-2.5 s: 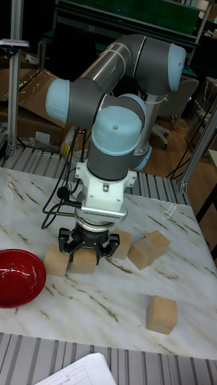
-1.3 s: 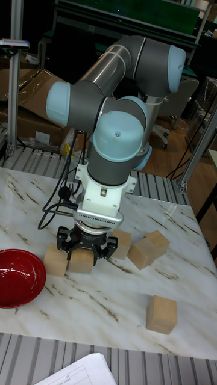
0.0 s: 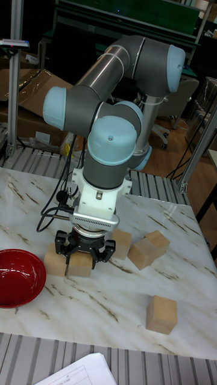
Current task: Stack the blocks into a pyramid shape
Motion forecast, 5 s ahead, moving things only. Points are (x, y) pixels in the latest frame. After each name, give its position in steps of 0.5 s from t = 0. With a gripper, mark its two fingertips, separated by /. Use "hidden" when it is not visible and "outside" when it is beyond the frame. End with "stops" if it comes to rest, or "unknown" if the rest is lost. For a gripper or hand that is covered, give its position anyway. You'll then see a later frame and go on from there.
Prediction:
wooden cube: (80, 261) (80, 262) (80, 263) (79, 262) (78, 259) (79, 264) (80, 270) stops
black two-finger gripper: (67, 264)/(93, 269) (67, 264)/(93, 269) (66, 265)/(92, 270) (66, 265)/(92, 269) (65, 264)/(91, 267) (66, 264)/(92, 267) (70, 266)/(94, 269) (81, 274)/(97, 276) (93, 282)/(99, 284) (97, 286)/(100, 287) (97, 287)/(100, 288)

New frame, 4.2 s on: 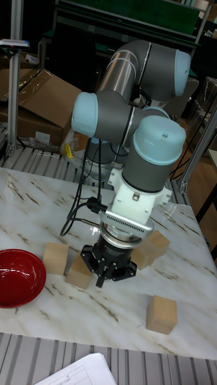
wooden cube: (80, 270) (80, 270) (80, 270) (80, 270) (80, 270) (80, 270) (80, 269) (79, 269) (77, 268) (76, 268) (74, 267)
black two-finger gripper: (97, 286)/(100, 287) (97, 286)/(100, 288) (97, 287)/(99, 288) (96, 288)/(99, 289) (96, 281)/(98, 283) (95, 275)/(98, 276) (94, 269)/(97, 270) (93, 268)/(95, 269) (91, 266)/(94, 267) (90, 265)/(92, 266) (88, 266)/(90, 267)

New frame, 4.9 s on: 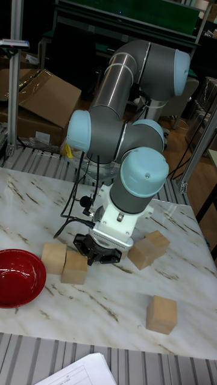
black two-finger gripper: (88, 265)/(91, 266) (86, 270)/(89, 271) (84, 276)/(87, 277) (80, 282)/(83, 284) (72, 291)/(76, 292) (71, 291)/(74, 292) (72, 288)/(75, 289) (74, 285)/(77, 286) (74, 282)/(77, 283) (74, 280)/(77, 281) (74, 278)/(77, 279)

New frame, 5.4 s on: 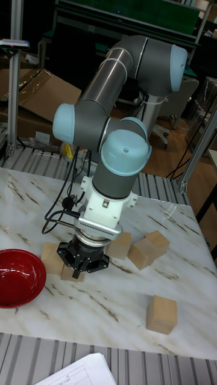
wooden cube: (74, 265) (74, 264) (75, 263) (75, 262) (75, 262) (75, 261) stops
black two-finger gripper: (74, 277)/(77, 278) (74, 277)/(77, 278) (74, 276)/(77, 277) (74, 275)/(77, 276) (74, 274)/(77, 275) (74, 273)/(77, 274) (74, 272)/(77, 273) (73, 273)/(76, 274) (72, 274)/(75, 275) (79, 272)/(82, 273) (88, 270)/(91, 271)

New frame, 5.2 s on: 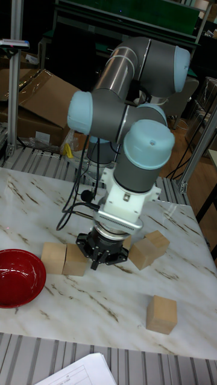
black two-finger gripper: (92, 269)/(95, 270) (101, 272)/(104, 273) (108, 275)/(111, 276) (104, 272)/(107, 273) (99, 267)/(102, 268) (94, 265)/(97, 266) (90, 263)/(93, 264) (89, 262)/(92, 263) (88, 262)/(91, 263) (91, 263)/(94, 264) (98, 265)/(101, 265)

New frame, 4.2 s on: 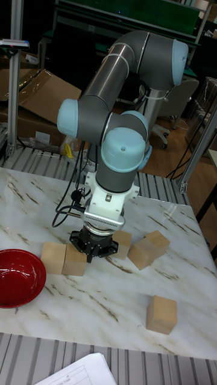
black two-finger gripper: (87, 262)/(90, 263) (94, 264)/(97, 264) (100, 265)/(103, 266) (107, 269)/(110, 270) (115, 281)/(118, 282) (122, 293)/(126, 294) (120, 298)/(124, 299) (116, 302)/(120, 303) (112, 305)/(115, 306) (111, 311)/(115, 312) (110, 319)/(114, 320)

